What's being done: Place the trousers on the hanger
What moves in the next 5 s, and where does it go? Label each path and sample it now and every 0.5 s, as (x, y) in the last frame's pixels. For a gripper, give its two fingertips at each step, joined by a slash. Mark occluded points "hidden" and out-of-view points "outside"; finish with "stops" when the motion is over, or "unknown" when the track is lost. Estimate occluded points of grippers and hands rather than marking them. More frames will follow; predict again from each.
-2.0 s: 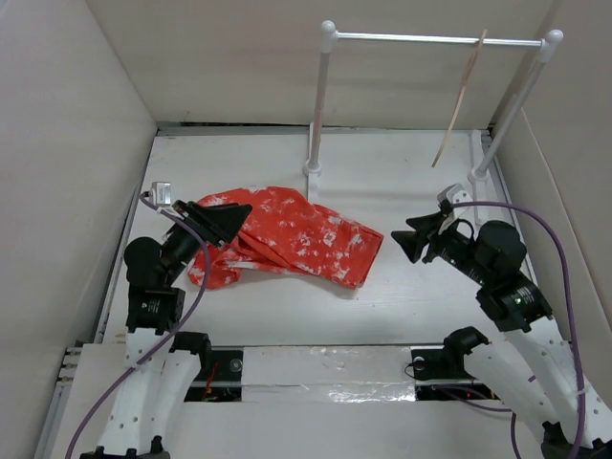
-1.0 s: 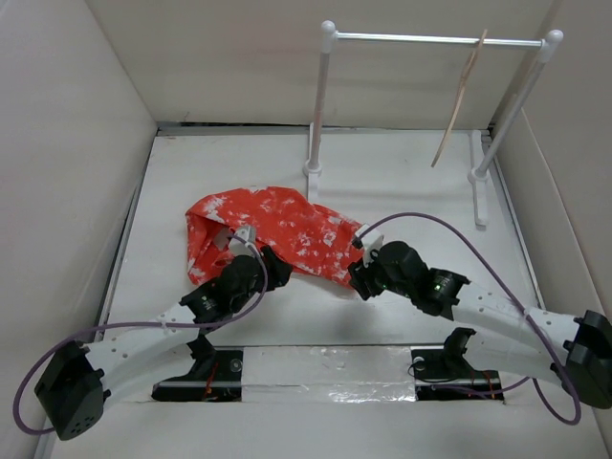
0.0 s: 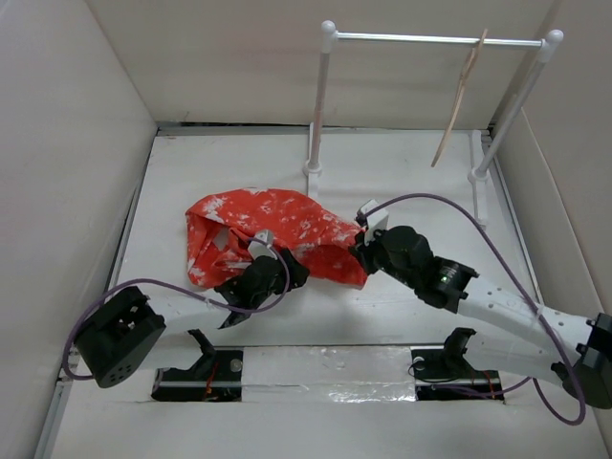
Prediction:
red and white patterned trousers: (274, 235) (292, 243) (331, 264) (357, 264) (369, 262) (369, 261) (360, 260) (332, 252) (346, 262) (352, 251) (352, 247)
robot's left gripper: (291, 274)/(308, 270) (319, 277)/(322, 276) (334, 299)/(360, 307) (247, 257)/(264, 247) (229, 287)/(256, 267) (235, 274)/(252, 258) (222, 226)/(224, 224) (162, 184)/(165, 181) (180, 172)/(182, 170) (206, 183)/(233, 170) (190, 236)/(207, 218)
robot's right gripper: (349, 248)/(349, 248) (360, 239)/(360, 239) (431, 215)/(431, 215) (463, 205)/(463, 205) (480, 201)/(480, 201) (467, 198)/(467, 198) (460, 199)/(460, 199) (460, 210)/(460, 210) (459, 206)/(459, 206) (453, 188)/(482, 196) (398, 216)/(399, 216)

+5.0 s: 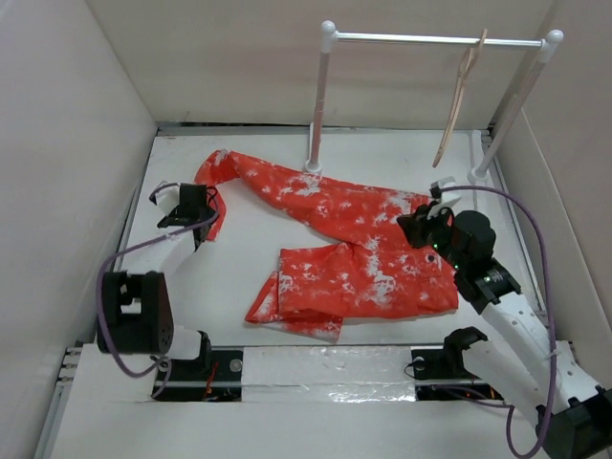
red and white patterned trousers: (352, 247) (352, 247) (346, 244) (346, 244) (343, 244) (343, 244) (343, 236) (345, 232) stops
robot's left gripper: (190, 236)/(207, 218) (208, 230)/(210, 228) (139, 153)/(142, 151) (152, 177)/(170, 165) (233, 182)/(238, 180) (205, 178)/(225, 171) (217, 195)/(236, 189) (247, 181)/(264, 176) (295, 254)/(312, 254) (301, 265)/(323, 255) (312, 259)/(326, 250)
robot's right gripper: (398, 216)/(398, 216) (376, 238)/(381, 235) (383, 238)/(390, 235) (409, 229)/(409, 229) (317, 283)/(323, 274) (255, 321)/(263, 296) (268, 275)/(268, 275) (366, 262)/(366, 262) (364, 282)/(379, 274) (364, 270)/(382, 260) (362, 274)/(379, 264)

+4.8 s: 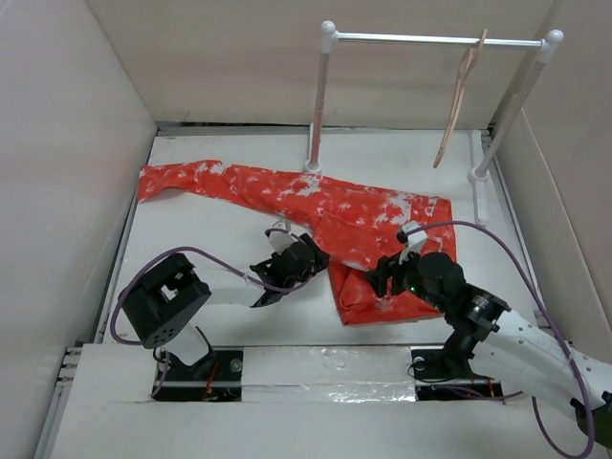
red and white patterned trousers: (346, 231) (345, 232) (339, 234) (326, 241) (317, 243) (317, 242) (317, 243) (314, 239) stops
robot's left gripper: (310, 264)/(327, 255) (313, 248)/(315, 246) (245, 223)/(247, 222) (173, 230)/(175, 228) (139, 237)/(141, 235) (167, 229)/(170, 227) (193, 222)/(196, 221) (120, 241)/(122, 239) (132, 240)/(145, 227) (158, 200)/(172, 188) (168, 177)/(180, 171)
robot's right gripper: (363, 273)/(381, 263) (365, 271)/(381, 263) (419, 233)/(440, 237) (440, 212)/(463, 222) (438, 215)/(438, 215) (452, 184)/(472, 195) (372, 226)/(387, 225) (355, 240)/(370, 234) (331, 259)/(342, 251) (254, 265)/(269, 246) (201, 268)/(214, 250)

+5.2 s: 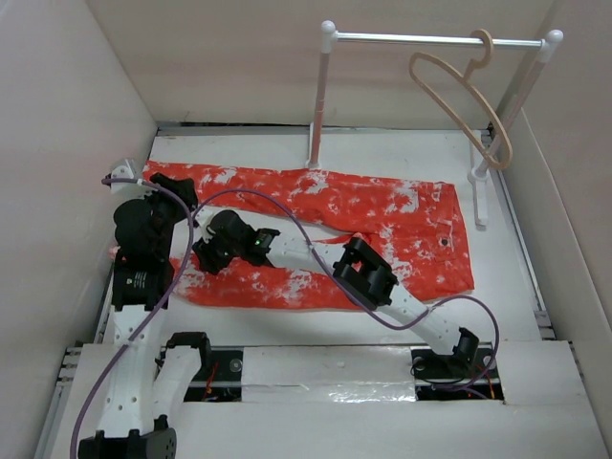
red and white patterned trousers: (311, 238) (319, 232) (330, 227) stops
robot's left gripper: (178, 186)/(190, 179) (182, 188)/(193, 181) (180, 200)/(193, 190) (192, 206)/(200, 197) (193, 195)/(199, 188) (189, 195)/(197, 186) (187, 196)/(194, 189) (186, 197)/(193, 190) (178, 197)/(185, 190) (180, 192)/(185, 187) (185, 193)/(187, 191)
robot's right gripper: (200, 269)/(208, 259) (218, 227)/(218, 227) (267, 214)/(283, 205) (281, 219)/(281, 219) (312, 277)/(313, 277) (320, 279)/(321, 278) (323, 275)/(323, 274) (324, 272)/(325, 272) (324, 273)/(325, 272) (323, 276)/(324, 276) (323, 275)/(330, 268)

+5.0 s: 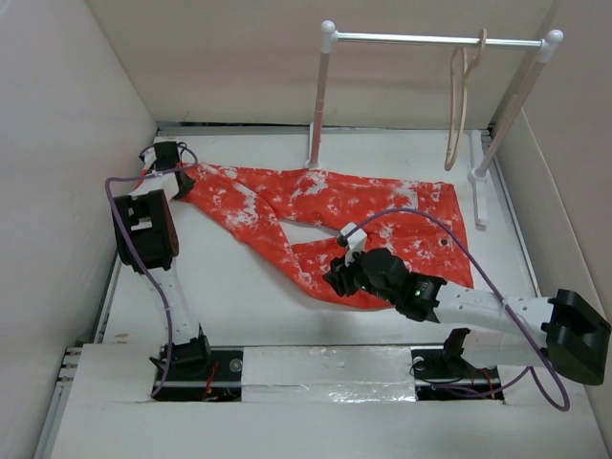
red and white patterned trousers: (330, 227) (321, 228) (316, 231) (315, 234) (314, 233) (310, 226) (310, 226) (316, 229) (338, 245) (343, 247) (332, 229)
robot's left gripper: (185, 193)/(187, 191) (148, 155)/(150, 153) (144, 189)/(146, 186) (187, 209)/(190, 209) (200, 214)/(203, 214) (202, 216)/(205, 216) (201, 214)/(204, 214) (198, 212)/(201, 212) (163, 198)/(166, 197) (176, 207)/(179, 205) (122, 217)/(123, 214)
robot's right gripper: (323, 275)/(330, 268) (382, 261)/(393, 261) (381, 253)/(390, 255) (404, 233)/(406, 233) (443, 251)/(446, 253) (433, 223)/(442, 228) (451, 255)/(464, 266) (461, 250)/(461, 250) (494, 261)/(494, 261) (497, 250)/(497, 250) (487, 223)/(487, 223)

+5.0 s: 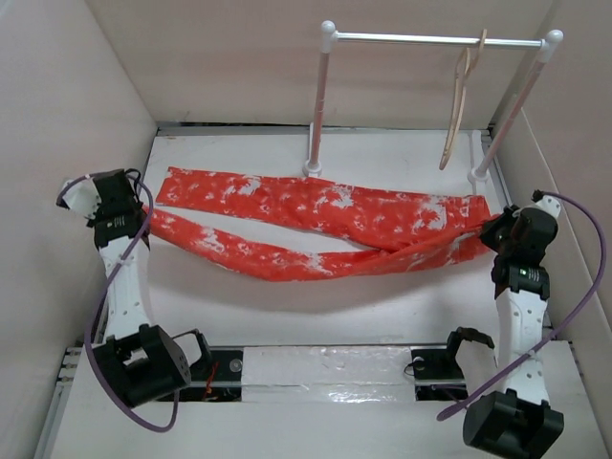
red and white patterned trousers: (332, 229) (330, 217) (330, 210) (331, 203) (330, 202) (330, 202) (330, 202) (330, 202) (330, 203) (329, 207) (323, 214)
robot's left gripper: (122, 217)/(123, 214) (115, 194)/(117, 191) (118, 185)/(120, 183) (133, 161)/(135, 159) (135, 168)/(153, 155) (137, 192)/(151, 180) (155, 212)/(170, 197) (169, 211)/(183, 196) (178, 199)/(180, 197) (166, 207)/(168, 205) (162, 225)/(164, 223)
robot's right gripper: (487, 223)/(487, 223) (492, 214)/(492, 214) (481, 199)/(481, 199) (473, 183)/(473, 183) (470, 170)/(486, 182) (448, 197)/(448, 197) (425, 235)/(440, 243) (423, 235)/(434, 244) (431, 233)/(431, 233) (453, 229)/(453, 229) (433, 231)/(449, 246)

